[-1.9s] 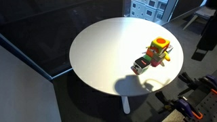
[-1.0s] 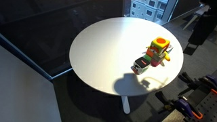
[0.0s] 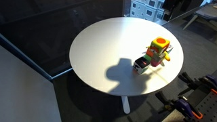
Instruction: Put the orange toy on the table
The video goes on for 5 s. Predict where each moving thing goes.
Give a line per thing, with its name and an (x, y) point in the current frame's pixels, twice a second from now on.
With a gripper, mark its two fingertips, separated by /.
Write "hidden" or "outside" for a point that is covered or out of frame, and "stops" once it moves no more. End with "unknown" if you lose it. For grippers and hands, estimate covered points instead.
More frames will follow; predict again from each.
gripper: (183, 11)/(167, 20) (178, 14)/(161, 22) (174, 17)/(160, 24) (170, 20)/(158, 27) (167, 27)/(156, 33) (171, 31)/(160, 36) (173, 33)/(161, 38) (173, 33)/(161, 38) (172, 34)/(161, 40) (169, 37)/(159, 42) (166, 40)/(156, 45)

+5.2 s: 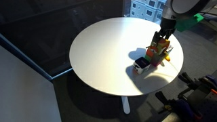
yellow soft cube with orange circle: (160, 46) (159, 46) (158, 45) (153, 45) (148, 47) (142, 48) (138, 49) (135, 51) (133, 52) (132, 53) (132, 55)
gripper: (166, 41)/(156, 46) (163, 42)/(156, 46) (162, 42)/(157, 45) (157, 42)/(153, 45) (151, 44)/(147, 47) (145, 45)/(141, 48) (140, 45)/(136, 48) (137, 47)/(133, 49) (135, 48)/(131, 51) (134, 49)/(130, 52) (135, 52)/(130, 55)

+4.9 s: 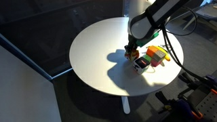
gripper: (134, 51)/(130, 54) (136, 53)/(130, 57) (138, 51)/(129, 57) (136, 48)/(126, 54) (135, 43)/(125, 48) (140, 42)/(130, 47) (147, 41)/(136, 47) (154, 39)/(142, 45) (159, 35)/(146, 41) (163, 29)/(149, 36) (172, 26)/(159, 34)

